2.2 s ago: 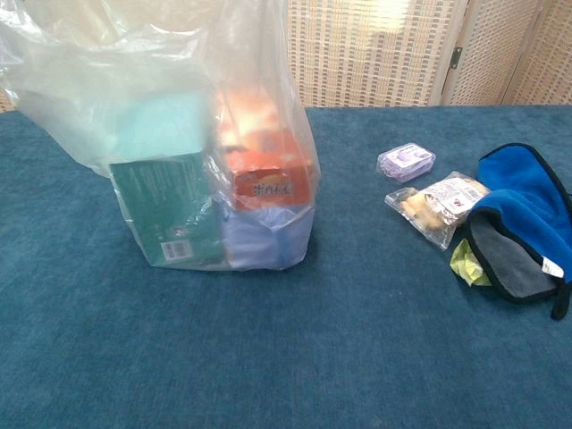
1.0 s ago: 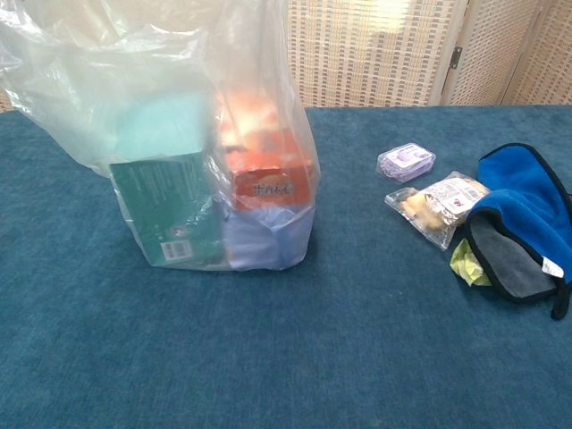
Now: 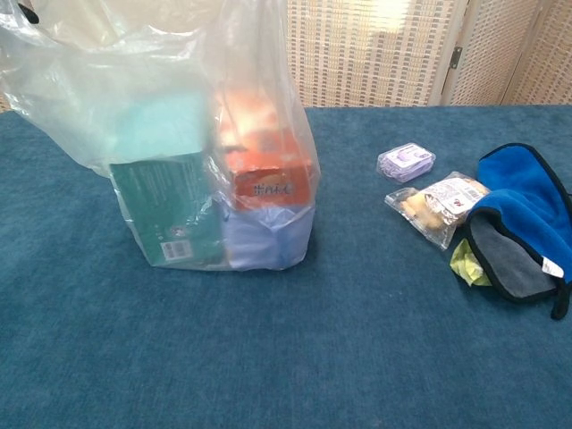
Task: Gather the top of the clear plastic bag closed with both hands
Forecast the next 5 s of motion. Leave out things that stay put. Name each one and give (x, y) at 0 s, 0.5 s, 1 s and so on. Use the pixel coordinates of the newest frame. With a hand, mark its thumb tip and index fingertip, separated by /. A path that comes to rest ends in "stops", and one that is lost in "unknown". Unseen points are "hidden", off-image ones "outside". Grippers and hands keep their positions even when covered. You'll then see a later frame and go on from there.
left robot hand: (9, 0)/(38, 21) (28, 0)/(70, 21) (59, 0)/(114, 14) (85, 0)/(144, 11) (91, 0)/(149, 6) (96, 0)/(153, 3) (104, 0)/(162, 3) (117, 0)/(174, 1) (135, 0)/(195, 0) (154, 0)/(214, 0) (167, 0)/(226, 0)

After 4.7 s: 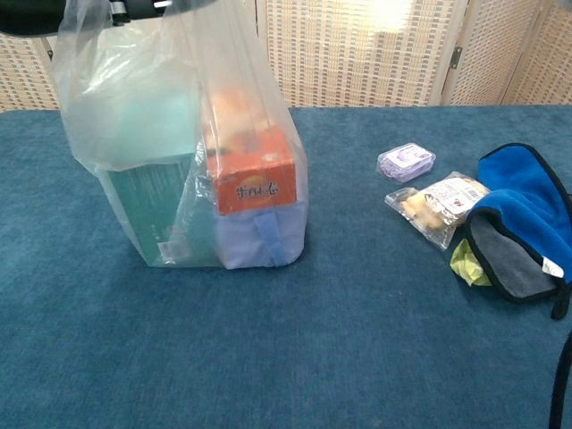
clear plastic bag with boxes: (187, 132) (190, 135) (192, 137) (194, 137) (197, 138) (200, 139) (202, 140) (202, 141) (198, 139) (199, 135) (183, 143)
left robot hand: (161, 0)/(220, 0) (172, 0)/(231, 0) (181, 0)/(240, 0) (182, 0)/(241, 0) (188, 0)/(247, 0) (197, 0)/(254, 0) (198, 0)/(245, 0) (191, 0)/(228, 0) (170, 0)/(195, 0) outside outside

